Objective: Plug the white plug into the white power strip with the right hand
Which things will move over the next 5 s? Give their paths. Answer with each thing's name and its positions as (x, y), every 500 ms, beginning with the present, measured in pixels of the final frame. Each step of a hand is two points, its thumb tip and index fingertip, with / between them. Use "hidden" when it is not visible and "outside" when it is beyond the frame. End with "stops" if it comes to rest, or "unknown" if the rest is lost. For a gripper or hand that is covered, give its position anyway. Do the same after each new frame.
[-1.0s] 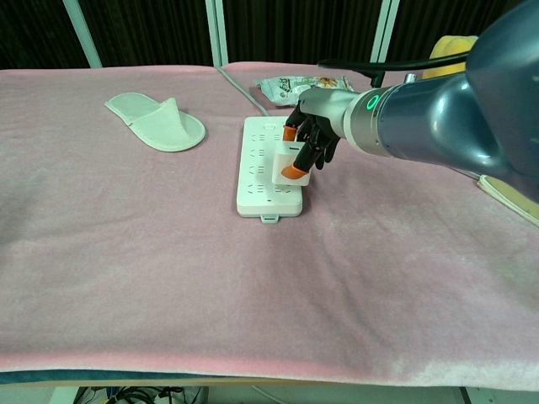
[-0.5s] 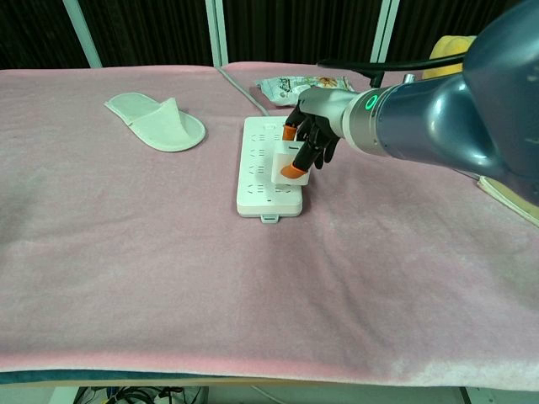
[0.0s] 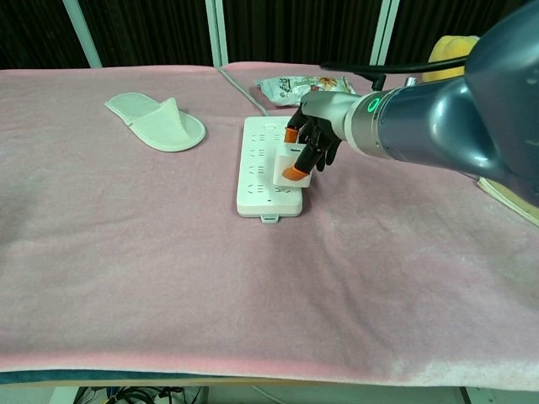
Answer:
white plug: (293, 165) (291, 169) (285, 171) (283, 173) (285, 175) (282, 176) (281, 177) (279, 178) (284, 180) stops
white power strip: (269, 167) (269, 167) (266, 168) (264, 168) (264, 169) stops
black robot hand with orange fingertips: (285, 174)/(289, 147) (282, 178)/(286, 152) (277, 182)/(278, 155) (275, 185)/(275, 157) (276, 189)/(275, 161) (274, 194)/(271, 165) (273, 197)/(269, 167) (271, 199)/(266, 170) (275, 199)/(268, 171) (279, 203)/(265, 157) (297, 190)/(283, 142)

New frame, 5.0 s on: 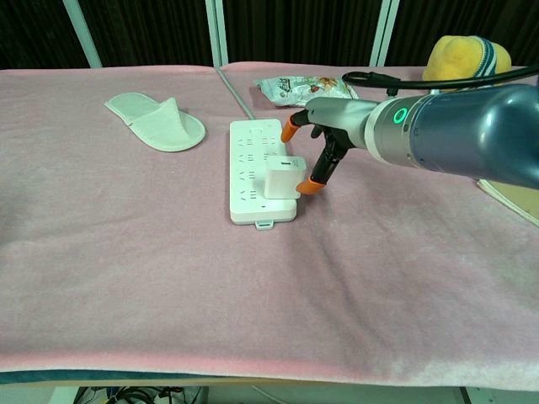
black robot hand with orange fingertips: (298, 189)/(285, 141) (313, 141)/(302, 107) (311, 93)/(305, 114) (287, 110)/(282, 131) (281, 139)/(279, 159) (274, 148)/(273, 168) (263, 150)/(264, 171) (260, 150)/(261, 171) (263, 138)/(265, 160) (292, 104)/(290, 108) (412, 90)/(393, 39)

